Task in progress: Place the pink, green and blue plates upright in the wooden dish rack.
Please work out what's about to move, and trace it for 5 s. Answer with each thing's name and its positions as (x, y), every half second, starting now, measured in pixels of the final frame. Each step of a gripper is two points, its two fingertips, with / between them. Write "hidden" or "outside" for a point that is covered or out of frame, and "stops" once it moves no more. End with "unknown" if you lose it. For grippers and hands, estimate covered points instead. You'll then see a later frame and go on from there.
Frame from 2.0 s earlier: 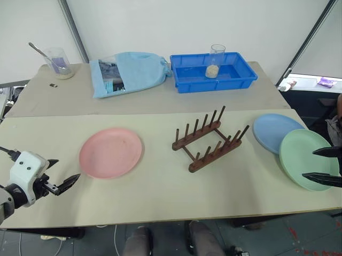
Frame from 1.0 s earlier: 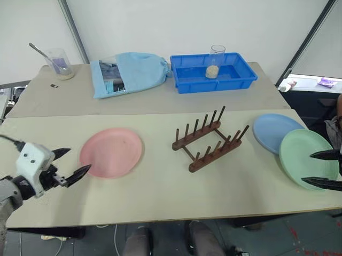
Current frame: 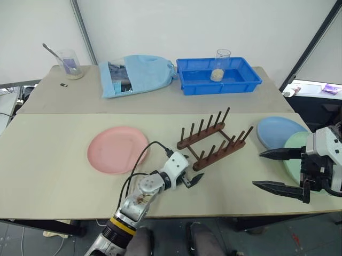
wooden dish rack: (214, 142) (218, 149) (227, 151) (229, 150) (231, 151) (228, 143) (228, 140) (227, 137) (228, 136) (231, 138) (231, 138)
pink plate: (118, 150) (120, 149) (120, 150) (119, 150) (121, 150) (119, 150) (118, 150) (117, 151) (118, 150) (122, 150) (135, 142)
green plate: (314, 163) (319, 166) (320, 167) (317, 165) (322, 167) (319, 165) (317, 165) (315, 164) (316, 164) (321, 168) (321, 168)
blue plate: (284, 138) (288, 140) (290, 140) (287, 139) (291, 141) (288, 139) (287, 139) (286, 138) (286, 139) (291, 141) (291, 141)
left gripper: (189, 156)/(204, 173) (193, 164)/(201, 176) (202, 164)/(206, 173) (193, 154)/(198, 178) (209, 181)/(211, 187) (204, 158)/(206, 161) (181, 148)/(188, 154) (157, 138)/(169, 147) (86, 144)/(107, 139) (94, 164)/(103, 154) (107, 153)/(110, 146)
right gripper: (259, 155)/(252, 182) (261, 164)/(252, 191) (262, 176)/(251, 201) (258, 176)/(246, 200) (258, 175)/(253, 184) (245, 165)/(243, 167) (240, 159)/(237, 164) (235, 152)/(232, 160) (212, 131)/(208, 158) (198, 132)/(196, 159) (189, 129)/(188, 157)

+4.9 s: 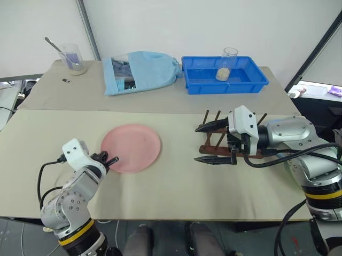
wooden dish rack: (231, 138) (231, 138) (230, 138) (224, 136) (231, 138) (229, 136) stops
pink plate: (131, 148) (152, 114) (153, 110) (153, 106) (185, 63) (258, 70) (281, 95) (281, 109) (275, 113) (274, 121) (269, 121)
green plate: (321, 168) (321, 168) (319, 167) (311, 162) (321, 170) (318, 166) (315, 164) (314, 162) (315, 163) (319, 167) (315, 164)
blue plate: (291, 141) (292, 141) (290, 140) (283, 137) (291, 142) (288, 139) (286, 137) (285, 137) (286, 137) (290, 140) (287, 139)
left gripper: (104, 161)/(106, 153) (122, 123)/(126, 117) (124, 116)/(128, 110) (100, 109)/(115, 110) (132, 111)/(145, 130) (178, 123)/(181, 153) (191, 126)/(192, 159) (193, 126)/(194, 159) (193, 125)/(195, 157) (193, 126)/(195, 157) (196, 133)/(198, 165)
right gripper: (194, 131)/(193, 159) (165, 123)/(165, 149) (161, 131)/(161, 135) (159, 125)/(159, 129) (187, 84)/(189, 89) (259, 81)/(262, 81) (286, 97)/(289, 97) (286, 108)/(289, 107) (284, 106)/(288, 105) (294, 101)/(301, 98) (308, 145)/(291, 155)

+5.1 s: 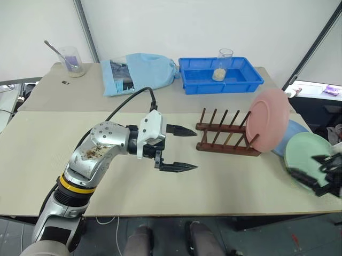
pink plate: (268, 121) (271, 122) (271, 122) (270, 121) (274, 123) (273, 122) (273, 122) (275, 123) (277, 124) (271, 122) (269, 121)
green plate: (314, 163) (319, 166) (326, 155) (330, 101) (277, 41) (262, 75) (248, 104) (249, 112) (249, 119) (245, 119) (242, 118)
blue plate: (286, 138) (289, 140) (290, 140) (292, 139) (297, 141) (296, 140) (296, 140) (298, 141) (299, 142) (295, 140) (292, 139)
left gripper: (197, 134)/(198, 167) (200, 133)/(201, 165) (199, 130)/(201, 162) (193, 125)/(198, 156) (183, 121)/(189, 150) (186, 120)/(192, 149) (188, 117)/(193, 148) (188, 120)/(192, 150) (187, 123)/(192, 153) (192, 130)/(196, 162) (197, 134)/(201, 167)
right gripper: (311, 157)/(287, 169) (295, 166)/(277, 171) (298, 158)/(293, 161) (310, 115)/(310, 118) (272, 47)/(276, 47) (262, 73)/(266, 72) (252, 94)/(255, 94) (271, 86)/(282, 83) (290, 77)/(308, 71) (310, 123)/(299, 139) (292, 138)/(276, 156)

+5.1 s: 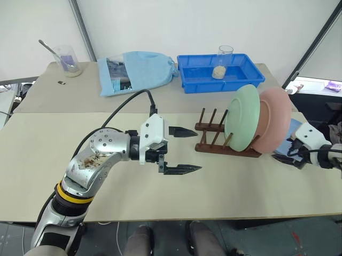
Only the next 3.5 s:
blue plate: (292, 139) (294, 135) (320, 72) (268, 49) (221, 75) (220, 95) (221, 102) (219, 116)
left gripper: (198, 134)/(202, 167) (198, 133)/(203, 166) (180, 124)/(189, 153) (169, 119)/(180, 145) (167, 118)/(177, 145) stops
right gripper: (286, 139)/(271, 155) (280, 148)/(276, 151) (306, 94)/(303, 97) (263, 67)/(263, 68) (221, 84)/(224, 83) (219, 98)/(222, 97) (220, 96)/(226, 96) (221, 86)/(240, 85)

